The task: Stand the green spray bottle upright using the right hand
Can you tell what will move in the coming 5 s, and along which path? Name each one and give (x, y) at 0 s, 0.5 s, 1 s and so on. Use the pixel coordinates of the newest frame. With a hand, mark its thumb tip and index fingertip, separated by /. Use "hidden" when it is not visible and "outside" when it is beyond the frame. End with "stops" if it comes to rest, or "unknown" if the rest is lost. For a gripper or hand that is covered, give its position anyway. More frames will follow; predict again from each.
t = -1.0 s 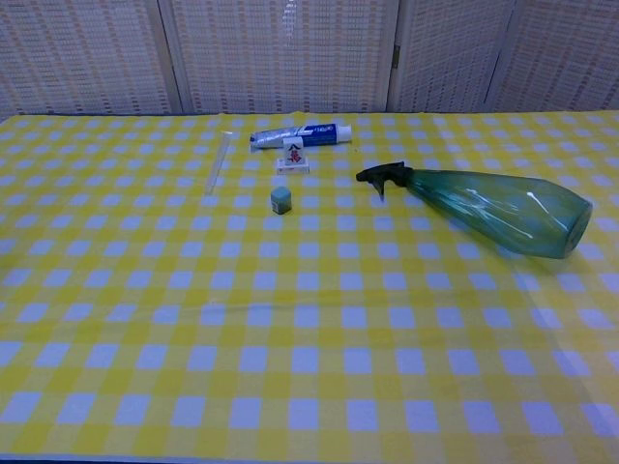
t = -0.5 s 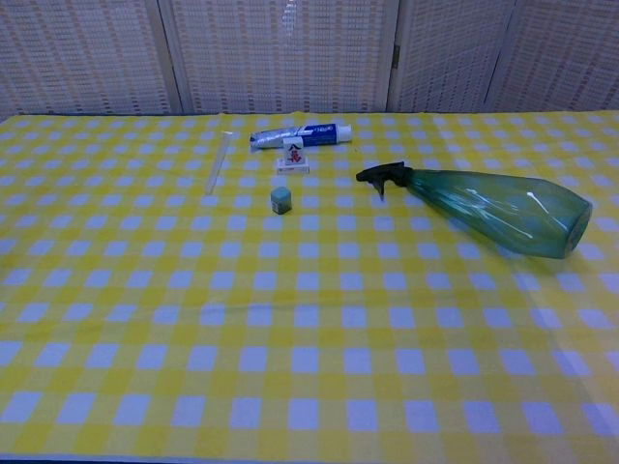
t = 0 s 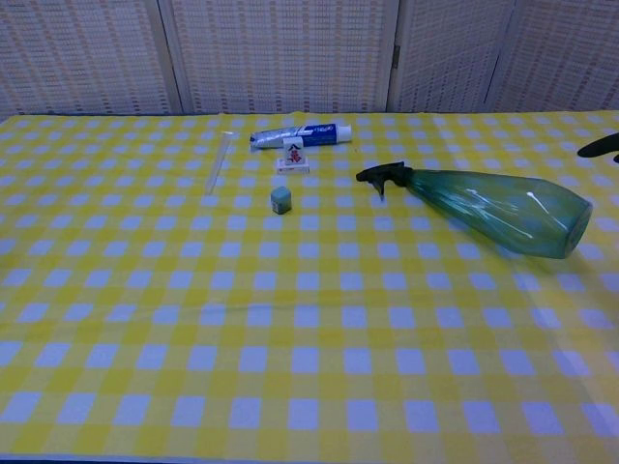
green spray bottle: (493, 206) (493, 203) (490, 193) (486, 193) (486, 193) (486, 193) (484, 194) (459, 164) (478, 116) (500, 140) (503, 151)
right robot hand: (617, 237)/(578, 154) (580, 297)/(509, 215) (596, 257)/(541, 191) (594, 182)/(545, 113) (503, 201)/(455, 136) (480, 226)/(433, 169) (468, 221)/(438, 178) (441, 180)/(424, 139) (478, 108)/(492, 74) (512, 130)/(532, 102) (508, 150)/(536, 106)

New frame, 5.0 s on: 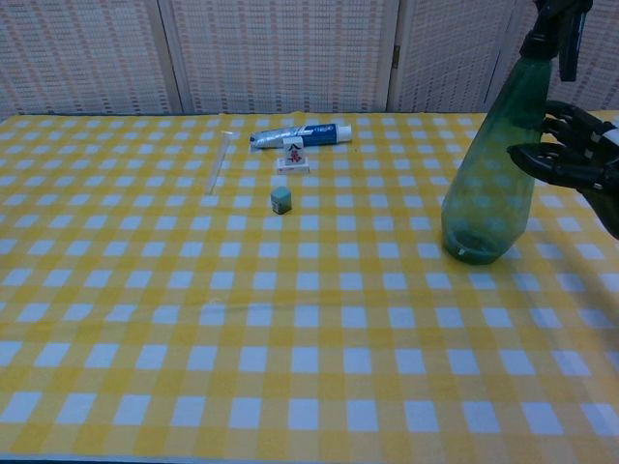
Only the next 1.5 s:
right robot hand: (508, 150)/(536, 106) (539, 139)/(562, 85) outside outside

